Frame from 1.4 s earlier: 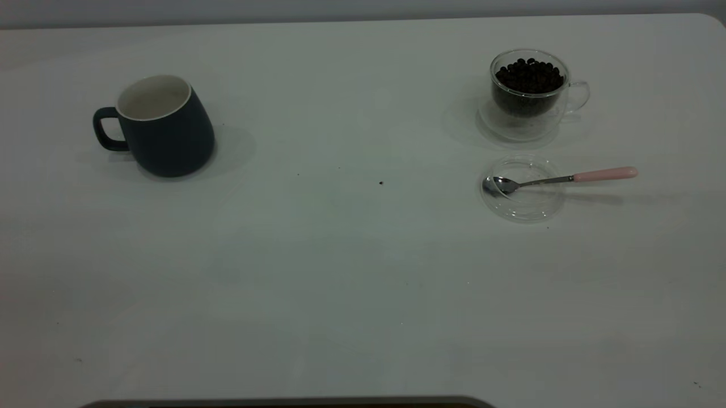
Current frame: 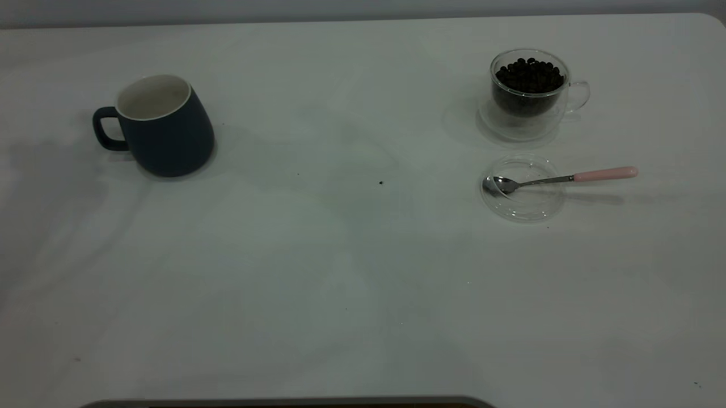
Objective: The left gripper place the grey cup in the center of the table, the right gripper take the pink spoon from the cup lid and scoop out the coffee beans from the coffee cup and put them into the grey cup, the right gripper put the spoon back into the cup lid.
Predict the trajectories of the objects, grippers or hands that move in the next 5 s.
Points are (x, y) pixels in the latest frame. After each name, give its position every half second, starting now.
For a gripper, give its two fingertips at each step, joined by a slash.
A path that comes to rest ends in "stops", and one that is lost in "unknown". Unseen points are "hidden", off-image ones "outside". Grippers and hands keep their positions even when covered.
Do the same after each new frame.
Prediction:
dark grey mug: (159, 126) (159, 126) (160, 125) (241, 120) (322, 122) (329, 122) stops
robot's left gripper: outside (25, 57)/(28, 91) (97, 91)/(91, 126) (196, 89)/(191, 127) (291, 82)/(289, 123) outside outside outside outside outside outside

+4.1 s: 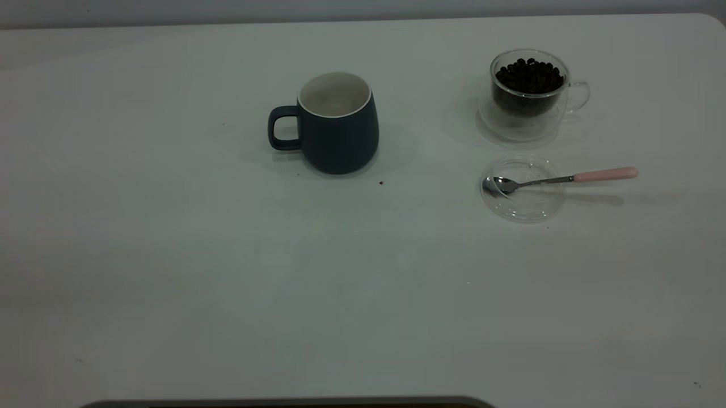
robot's right gripper: outside outside outside outside outside outside outside outside outside outside/(708, 37) (683, 58)/(717, 103)

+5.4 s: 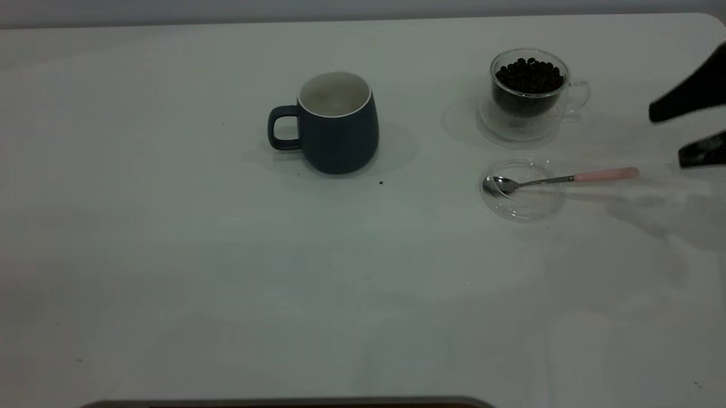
pink-handled spoon: (560, 179) (560, 179) (560, 179) (560, 179) (557, 177) (561, 161) (576, 124) (590, 87) (605, 56) (607, 47) (594, 58)
robot's right gripper: (653, 112)/(681, 155) (653, 160)/(677, 198) (623, 160)/(641, 193) (586, 151)/(603, 183) (586, 155)/(597, 177) (588, 161)/(595, 176) (602, 156)/(605, 162) (633, 99)/(637, 106) (638, 52)/(643, 57) (642, 37)/(648, 41) (615, 49)/(620, 51)

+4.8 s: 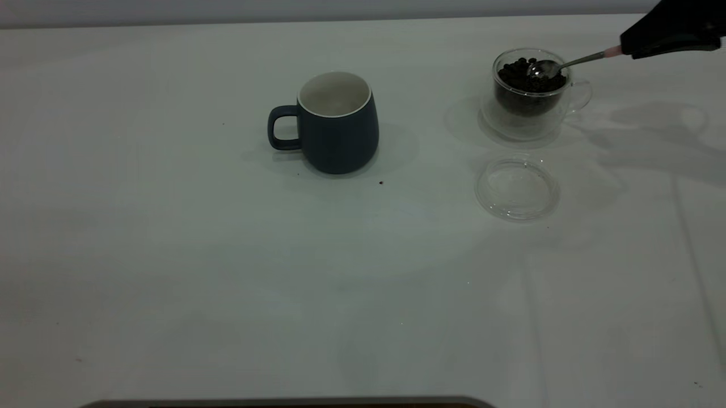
pink-handled spoon: (597, 57) (591, 59) (586, 62) (586, 61) (591, 56) (593, 44) (546, 34) (462, 37) (413, 46) (404, 49) (410, 44)
robot's right gripper: (626, 47)/(631, 49) (603, 60)/(608, 64) (610, 58)/(614, 64) (616, 54)/(619, 61) (620, 54)/(622, 62) (632, 41)/(634, 50) (601, 27)/(602, 36) (498, 30)/(499, 39) (434, 43)/(437, 51) (433, 48)/(437, 51) (443, 42)/(446, 46)

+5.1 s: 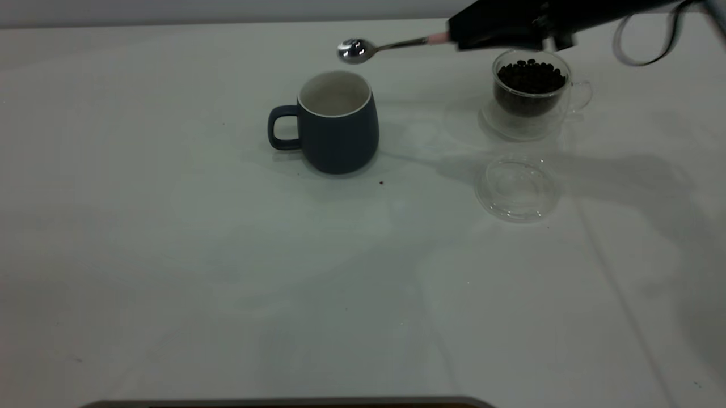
pink-handled spoon: (411, 43) (562, 90) (598, 153) (580, 176) (569, 179) (566, 181) (563, 182) (560, 181) (556, 183) stops
robot's right gripper: (456, 33)/(460, 38) (604, 79)/(607, 88) (634, 148)/(637, 157) (615, 172)/(617, 181) (602, 176)/(604, 183) (599, 186)/(601, 193) (599, 179)/(601, 186) (591, 179)/(593, 186) (589, 179)/(592, 188) (585, 165)/(596, 200) (651, 138)/(674, 169)

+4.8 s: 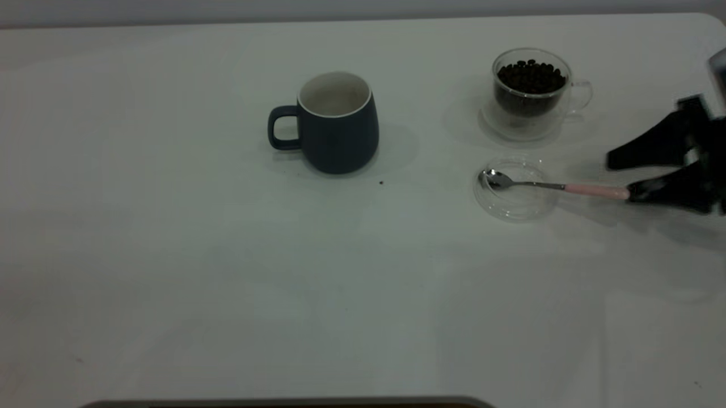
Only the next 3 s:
robot's right gripper: (610, 161)/(628, 194) outside outside outside outside outside outside

